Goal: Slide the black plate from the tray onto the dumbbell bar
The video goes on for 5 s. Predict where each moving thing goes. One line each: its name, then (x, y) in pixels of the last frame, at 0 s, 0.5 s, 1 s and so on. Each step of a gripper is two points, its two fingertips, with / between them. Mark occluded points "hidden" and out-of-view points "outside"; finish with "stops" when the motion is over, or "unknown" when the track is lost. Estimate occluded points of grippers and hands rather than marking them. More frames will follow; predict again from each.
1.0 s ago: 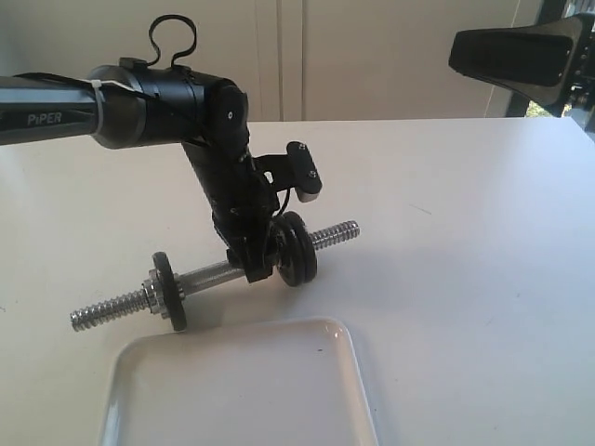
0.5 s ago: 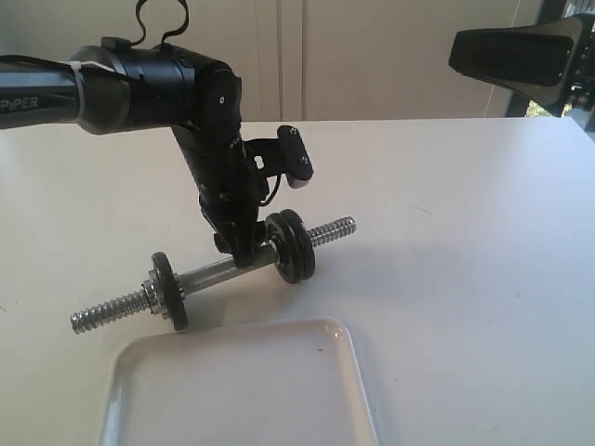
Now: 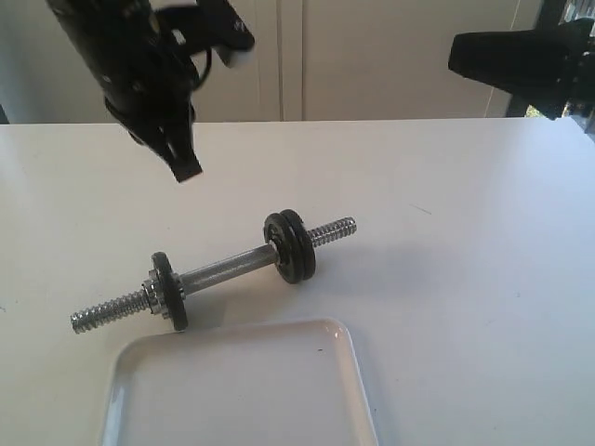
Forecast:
robot's left gripper: (176, 144)/(178, 147) outside outside outside (10, 282)/(14, 285) outside outside outside outside stops
robot's right gripper: (443, 52)/(443, 52) (471, 47)/(471, 47) (566, 76)/(567, 76) (528, 119)/(528, 119) (479, 177)/(479, 177) (479, 178)/(479, 178) (479, 178)/(479, 178) (478, 180)/(478, 180) (478, 180)/(478, 180) (478, 180)/(478, 180) (469, 196)/(469, 196)

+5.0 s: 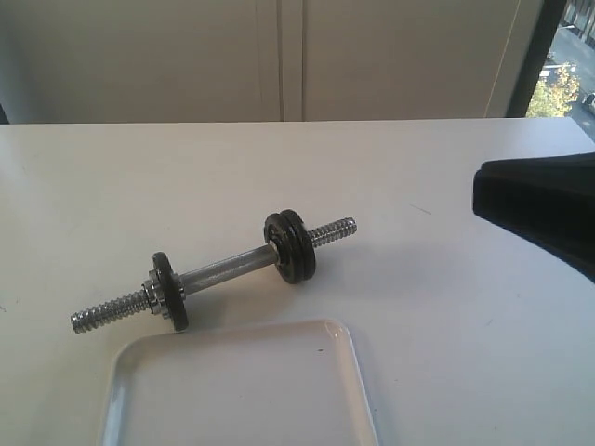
robot's right gripper: (469, 196)/(469, 196) outside (537, 311)/(537, 311) (545, 401)/(545, 401) outside outside outside outside outside outside outside

